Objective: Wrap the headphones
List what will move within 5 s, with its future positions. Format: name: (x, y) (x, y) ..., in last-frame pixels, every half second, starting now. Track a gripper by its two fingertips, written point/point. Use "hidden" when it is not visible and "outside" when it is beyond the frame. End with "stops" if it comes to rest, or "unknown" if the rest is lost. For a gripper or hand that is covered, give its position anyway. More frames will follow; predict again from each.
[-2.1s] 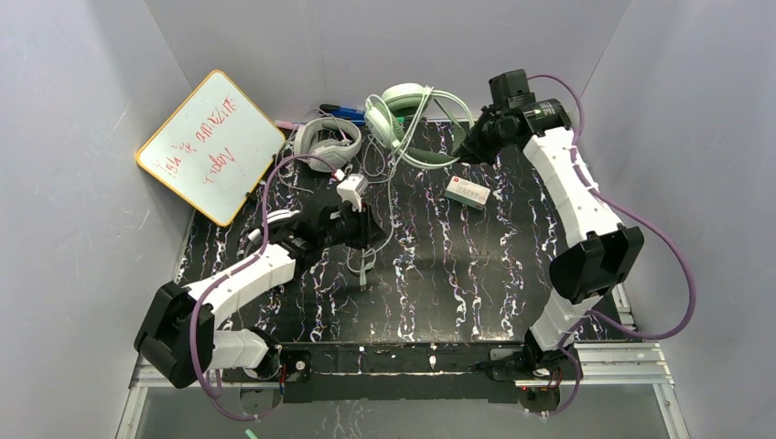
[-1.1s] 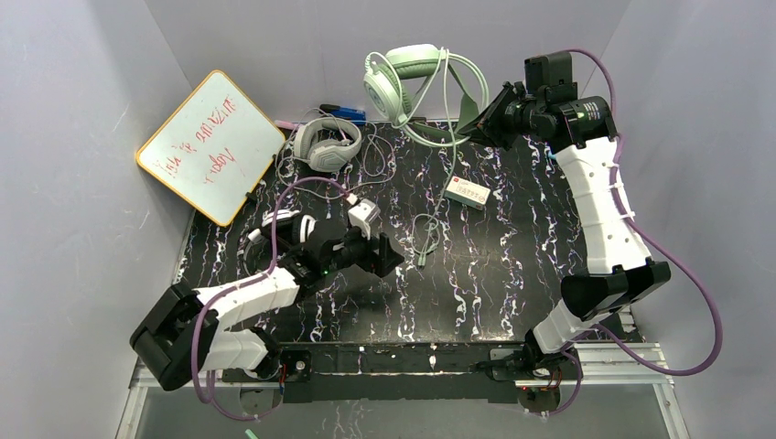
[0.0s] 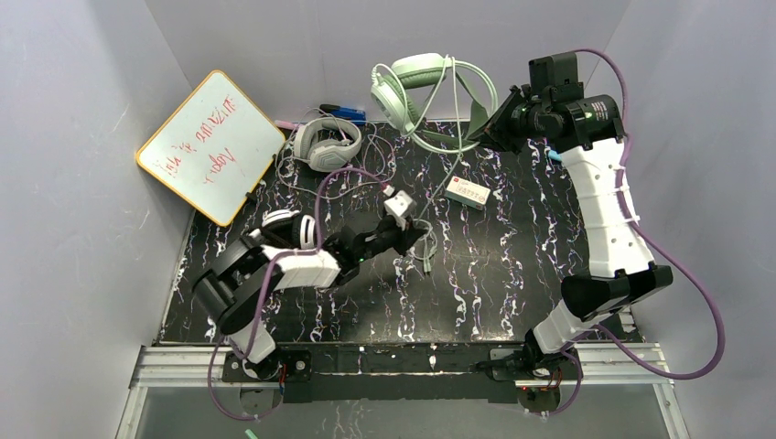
mint green headphones with cable: (432, 102) (420, 137) (409, 172) (398, 207) (386, 252) (400, 235) (411, 229) (416, 218) (419, 206) (416, 192) (417, 173)
robot's left gripper: (425, 228)/(426, 229) (391, 240)/(392, 240) (380, 226)/(381, 226) (373, 196)/(374, 197) (368, 208)/(369, 209) (364, 203)/(365, 204) (380, 207)/(381, 207) (385, 206)/(386, 206) (396, 217)/(399, 216) (402, 224)/(413, 220) (409, 243)/(421, 244)
robot's right gripper: (473, 139)/(473, 139) (482, 140)/(482, 140) (473, 153)/(473, 153) (446, 215)/(446, 215) (427, 244)/(427, 244) (449, 224)/(449, 224) (459, 215)/(459, 215) (463, 200)/(463, 200) (467, 190)/(467, 190) (459, 186)/(459, 186) (462, 182)/(462, 182)

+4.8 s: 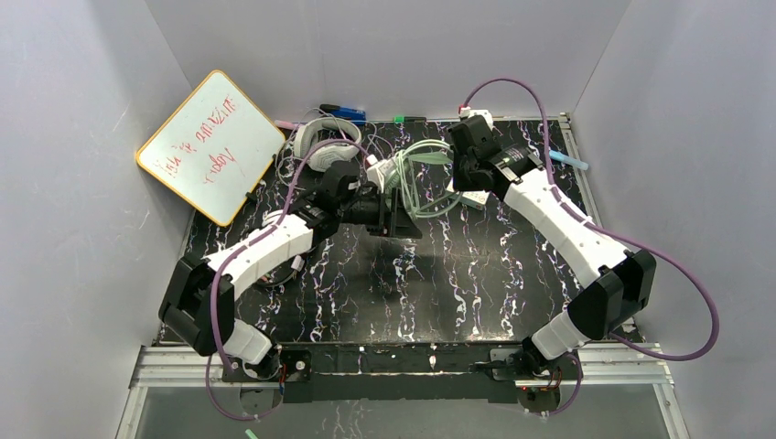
mint green headphones with cable: (418, 179) (416, 158) (418, 129) (420, 107) (416, 99) (413, 92) (413, 89) (416, 87) (420, 85) (429, 94) (420, 159)
robot's left gripper: (409, 235)/(422, 235) (403, 266)/(415, 268) (391, 264)/(395, 266) (372, 270)/(387, 278) (364, 253)/(389, 266) (378, 223)/(405, 245) (391, 197)/(420, 216) (404, 226)/(409, 228) (399, 240)/(400, 240) (398, 241)/(399, 241) (382, 197)/(383, 197)
robot's right gripper: (463, 181)/(463, 181) (465, 160)/(465, 160) (467, 141)/(467, 141) (470, 123)/(470, 123) (466, 117)/(466, 117) (460, 109)/(460, 109) (461, 110)/(461, 110) (462, 109)/(462, 109) (468, 106)/(468, 106) (484, 107)/(484, 107) (466, 166)/(466, 166)

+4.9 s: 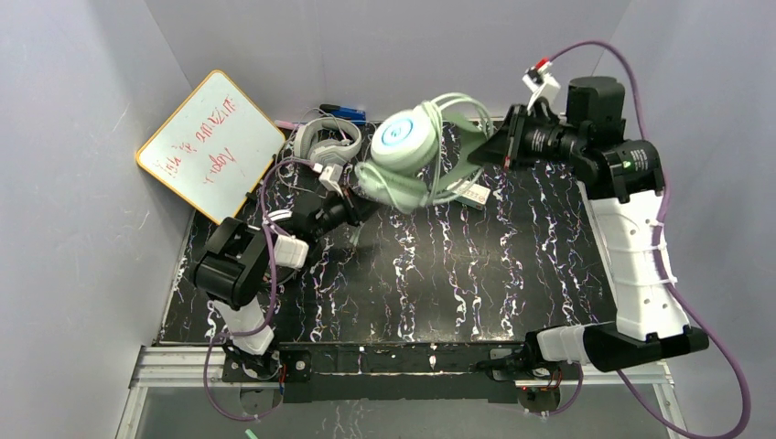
mint green headphones with cable: (422, 152) (404, 211) (401, 237) (410, 239) (406, 221) (409, 211) (408, 201) (407, 176) (407, 131) (409, 114) (406, 120)
robot's left gripper: (382, 203)/(383, 203) (367, 151)/(367, 151) (371, 172)/(371, 172) (398, 188)/(399, 188) (406, 217)/(408, 217) (398, 236)/(401, 236) (372, 209)/(396, 210) (349, 221)/(369, 229) (349, 231)/(373, 247) (367, 231)/(390, 248) (373, 237)/(397, 256)
robot's right gripper: (471, 155)/(471, 155) (435, 238)/(436, 238) (456, 233)/(456, 233) (459, 235)/(459, 235) (445, 233)/(445, 233) (443, 227)/(443, 227) (442, 226)/(442, 226) (446, 199)/(447, 199) (452, 157)/(452, 157) (455, 142)/(455, 142) (455, 146)/(455, 146)

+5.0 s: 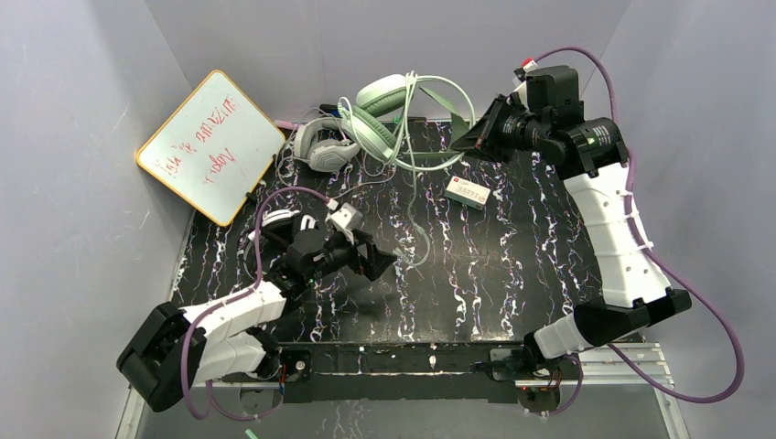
mint green headphones with cable: (406, 120) (408, 131) (410, 156) (408, 139) (407, 136) (407, 141) (407, 172) (409, 184) (408, 188) (394, 227) (393, 249)
robot's left gripper: (373, 237)/(397, 256) (380, 241)/(401, 264) (384, 234)/(402, 266) (394, 249)/(399, 287) (404, 256)/(404, 280) (402, 263)/(402, 265) (388, 239)/(388, 240) (376, 219)/(377, 220) (363, 205)/(364, 206) (353, 145)/(355, 145) (358, 145)/(359, 146)
robot's right gripper: (455, 147)/(455, 147) (456, 152)/(456, 152) (456, 181)/(456, 181) (456, 164)/(456, 164) (455, 162)/(455, 162) (455, 164)/(455, 164) (458, 194)/(458, 194) (466, 193)/(466, 193) (462, 198)/(462, 198) (448, 241)/(448, 241) (438, 251)/(438, 251)

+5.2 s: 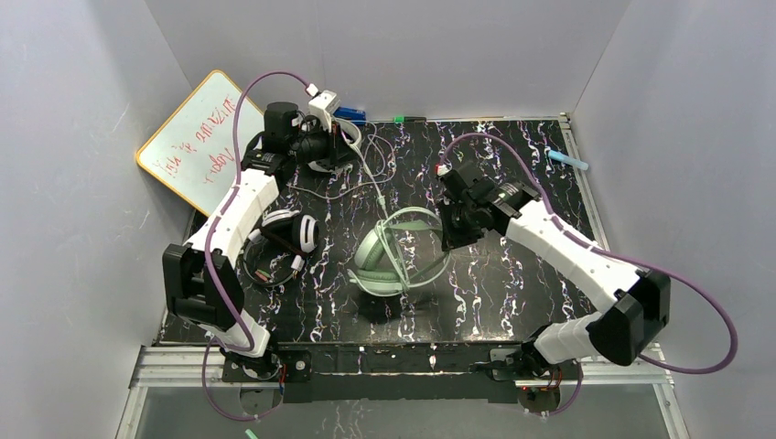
mint green headphones with cable: (398, 252) (399, 239) (401, 225) (403, 211) (404, 225) (402, 238) (400, 242) (399, 243) (399, 244) (396, 246) (393, 247)
robot's left gripper: (356, 154)/(357, 155) (359, 167)/(360, 167) (395, 214)/(396, 214) (394, 249)/(395, 249) (392, 254)/(394, 254) (391, 271)/(392, 271) (391, 274)/(393, 274) (393, 276)/(395, 276) (394, 277)/(395, 277) (383, 273)/(401, 271) (369, 277)/(391, 271)
robot's right gripper: (446, 247)/(446, 247) (457, 230)/(457, 230) (444, 228)/(444, 228) (436, 231)/(436, 231) (430, 240)/(430, 240) (426, 248)/(436, 259) (420, 238)/(432, 244) (399, 238)/(408, 241) (392, 248)/(400, 251) stops

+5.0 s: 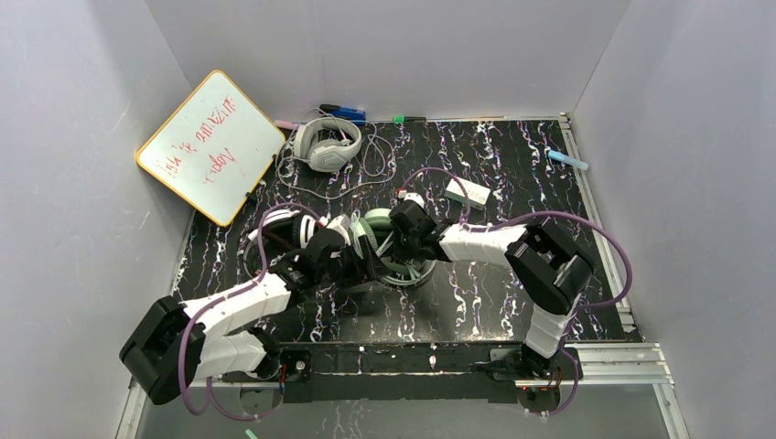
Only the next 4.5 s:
robot's left gripper: (368, 278)/(389, 271) (365, 277)/(384, 265) (366, 273)/(386, 260) (364, 271)/(384, 260) (354, 264)/(378, 254) (334, 237)/(361, 227) (338, 237)/(365, 234) (348, 239)/(370, 238) (360, 249)/(367, 245) (358, 252)/(364, 246)
robot's right gripper: (395, 252)/(397, 251) (398, 255)/(404, 255) (400, 258)/(418, 256) (411, 261)/(429, 259) (436, 254)/(455, 254) (439, 249)/(454, 250) (440, 237)/(440, 237) (401, 227)/(401, 227) (384, 262)/(384, 262) (373, 255)/(373, 255)

